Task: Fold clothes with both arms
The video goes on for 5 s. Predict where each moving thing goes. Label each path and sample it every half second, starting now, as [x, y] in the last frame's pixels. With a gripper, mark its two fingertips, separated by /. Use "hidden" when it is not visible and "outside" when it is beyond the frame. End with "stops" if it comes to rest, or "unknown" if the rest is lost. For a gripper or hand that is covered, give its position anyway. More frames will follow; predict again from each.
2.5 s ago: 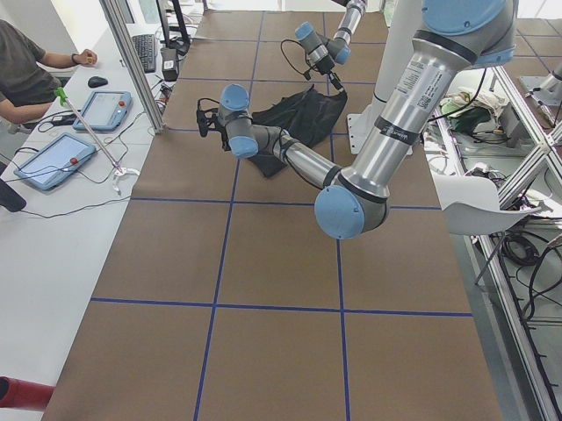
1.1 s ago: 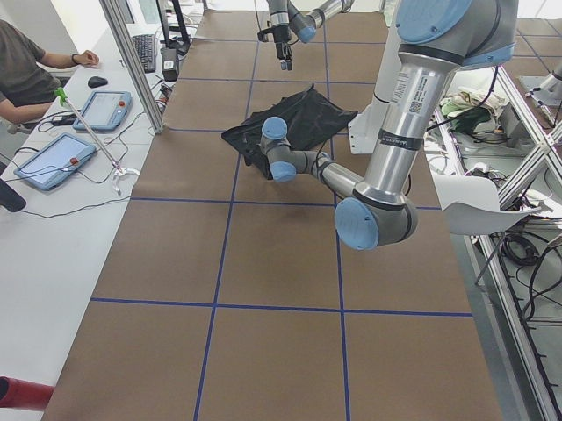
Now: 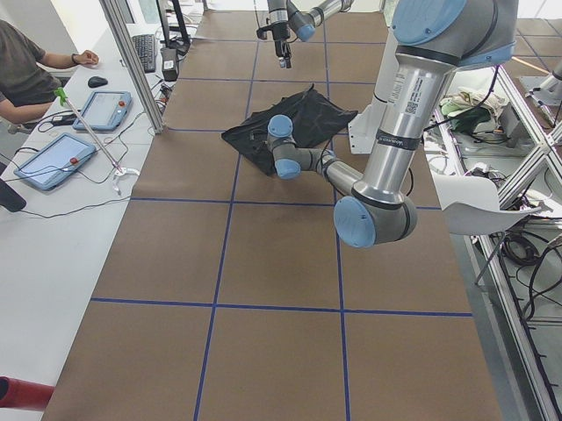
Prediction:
black garment: [289, 128] [281, 130] [272, 132] [264, 136] [260, 140] stops
robot's left gripper: [274, 168]/[273, 160] [262, 165]/[262, 164] [232, 158]/[232, 158] [206, 149]/[206, 148] [199, 163]/[198, 154] [207, 172]/[209, 151] [213, 173]/[214, 152] stops
robot's right gripper: [284, 67]/[289, 68] [282, 67]/[288, 68] [277, 65]/[282, 67] [272, 66]/[278, 67] [276, 73]/[279, 73] [282, 97]/[282, 92] [296, 115]/[293, 105] [294, 116]/[291, 105] [293, 113]/[289, 102] [295, 116]/[291, 105] [296, 118]/[292, 108]

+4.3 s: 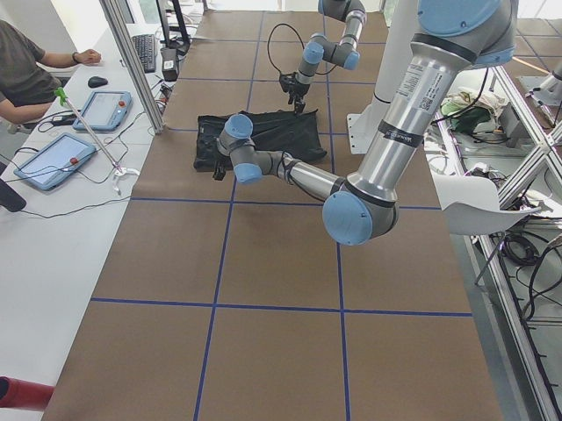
robot's right gripper: [295, 115]/[290, 104] [296, 118]/[291, 107] [296, 117]/[291, 107] [292, 112]/[287, 102] [293, 105]/[288, 95] [298, 97]/[293, 88] [287, 106]/[282, 97] [285, 112]/[282, 105] [290, 120]/[284, 108] [289, 124]/[282, 111] [286, 123]/[279, 110]

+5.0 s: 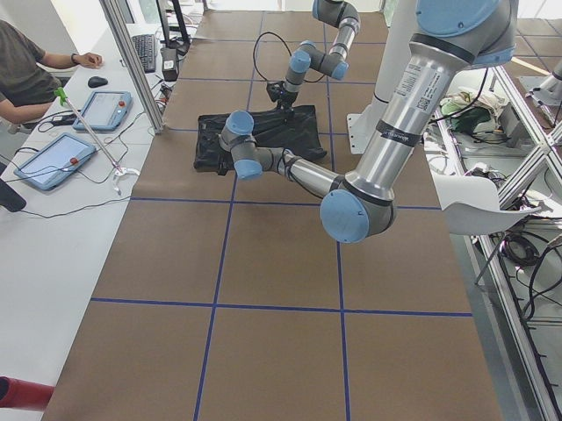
robot's right gripper: [285, 123]/[279, 110] [275, 111]/[269, 98] [278, 96]/[271, 84] [270, 101]/[263, 89] [272, 110]/[265, 98] [275, 118]/[267, 105] [268, 121]/[261, 109] [254, 109]/[251, 103] [251, 101]/[249, 98] [246, 103]/[244, 100] [235, 114]/[234, 112]

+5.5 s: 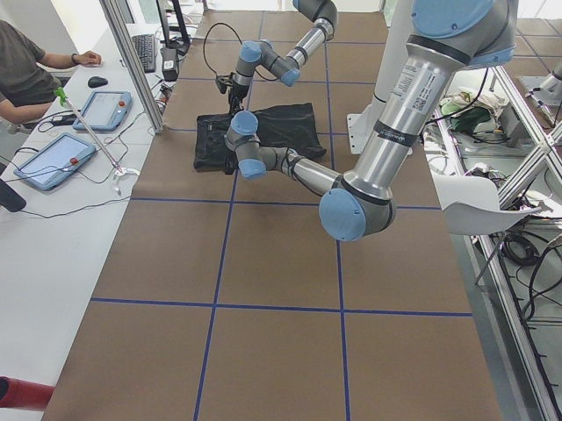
robot's left gripper: [226, 170]/[226, 150] [226, 170]/[226, 150] [226, 170]/[226, 149] [226, 169]/[226, 149] [226, 168]/[226, 148] [226, 167]/[226, 147] [226, 167]/[226, 147] [226, 167]/[226, 146] [221, 163]/[221, 143] [201, 161]/[202, 141] [190, 161]/[190, 143]
robot's right gripper: [233, 118]/[231, 116] [236, 123]/[233, 117] [236, 122]/[235, 120] [236, 121]/[236, 121] [235, 117]/[235, 117] [240, 110]/[240, 110] [241, 104]/[241, 104] [237, 105]/[235, 98] [233, 105]/[231, 95] [233, 101]/[232, 92] [235, 99]/[233, 91]

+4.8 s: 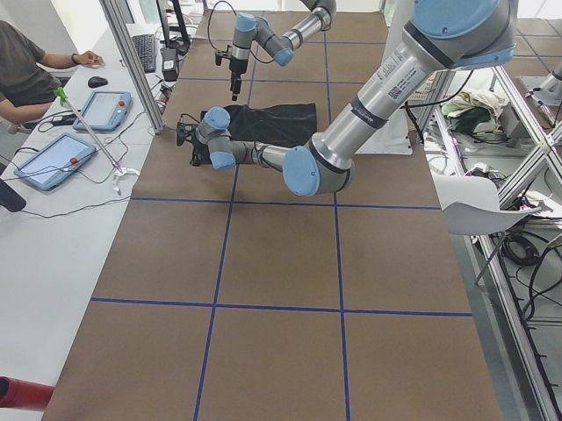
black garment: [258, 134] [258, 134] [258, 134] [255, 135] [247, 137] [231, 144] [224, 148] stops
robot's left gripper: [193, 161]/[194, 142] [189, 159]/[190, 142] [196, 160]/[197, 145] [199, 153]/[199, 148] [180, 136]/[180, 135] [164, 133]/[164, 133] [150, 136]/[150, 125] [161, 140]/[163, 119] [184, 146]/[186, 124] [193, 150]/[195, 129] [194, 150]/[195, 128]
robot's right gripper: [235, 100]/[233, 91] [235, 99]/[233, 90] [233, 96]/[232, 88] [232, 94]/[231, 85] [233, 89]/[231, 82] [233, 88]/[231, 81] [234, 88]/[234, 82] [245, 97]/[248, 93] [254, 111]/[259, 104] [264, 119]/[269, 111] [267, 123]/[272, 114]

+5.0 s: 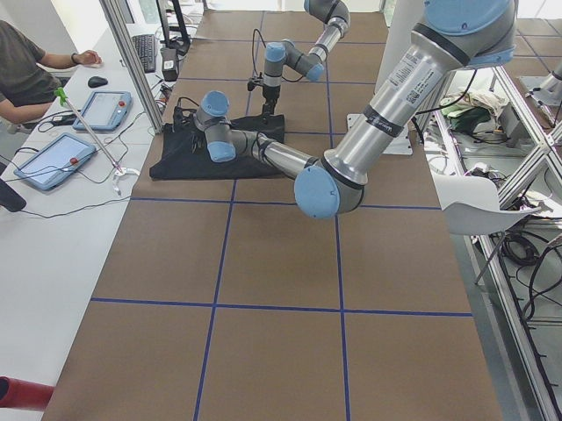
robot's right gripper: [266, 124]/[272, 115] [264, 128]/[270, 119] [266, 130]/[272, 121] [269, 132]/[275, 123] [269, 133]/[274, 124] [270, 133]/[273, 128] stops

